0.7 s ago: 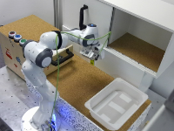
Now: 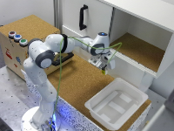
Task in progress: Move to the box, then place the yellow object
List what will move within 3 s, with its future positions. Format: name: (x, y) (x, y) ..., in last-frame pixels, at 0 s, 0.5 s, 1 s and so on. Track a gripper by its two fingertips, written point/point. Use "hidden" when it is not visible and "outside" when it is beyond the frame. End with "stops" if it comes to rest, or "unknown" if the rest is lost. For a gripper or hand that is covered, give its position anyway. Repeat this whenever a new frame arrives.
yellow block: (104, 72) (112, 82) (120, 91) (121, 95) (122, 98) (122, 101) (122, 102)
gripper: (107, 69)/(104, 68) (116, 77)/(113, 75) (124, 89)/(122, 87) (125, 98)/(124, 94) (123, 100)/(124, 96) (122, 101)/(124, 98) (121, 101)/(124, 99)

